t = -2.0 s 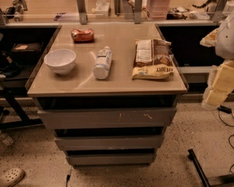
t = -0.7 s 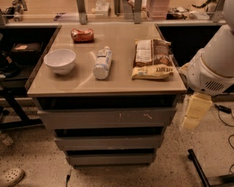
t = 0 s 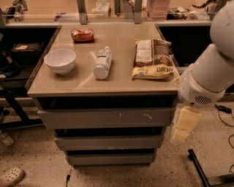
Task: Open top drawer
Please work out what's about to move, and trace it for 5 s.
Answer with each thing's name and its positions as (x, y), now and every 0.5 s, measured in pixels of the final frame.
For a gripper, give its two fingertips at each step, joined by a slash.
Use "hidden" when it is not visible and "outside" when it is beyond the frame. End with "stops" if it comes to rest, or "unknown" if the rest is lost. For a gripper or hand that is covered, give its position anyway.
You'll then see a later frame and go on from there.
gray top drawer: (107, 112) (107, 112) (107, 112) (107, 112) (107, 112) (107, 112) (107, 112) (107, 113) (107, 114) (107, 117) (107, 124)
robot gripper with yellow fingers: (173, 81)/(176, 143) (154, 100)/(155, 156) (141, 110)/(140, 162) (140, 108)/(138, 158) (138, 106)/(135, 154) (137, 106)/(133, 150) (136, 106)/(132, 146) (137, 108)/(133, 148) (137, 110)/(134, 150) (141, 115)/(139, 157) (150, 125)/(154, 175)

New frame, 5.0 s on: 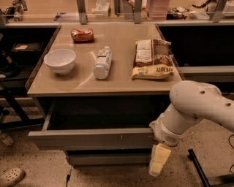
gray top drawer: (107, 124) (107, 128) (107, 129) (107, 129) (107, 129) (107, 131) (107, 134) (106, 136) (106, 138) (106, 140) (106, 142)
robot gripper with yellow fingers: (150, 125)/(154, 175) (157, 133)/(163, 184) (154, 132)/(159, 182) (147, 129)/(151, 178) (141, 132)/(144, 179) (143, 136)/(147, 185) (149, 142)/(155, 186) (151, 145)/(159, 186) (154, 149)/(163, 186) (157, 154)/(167, 186) (160, 158)/(171, 186)

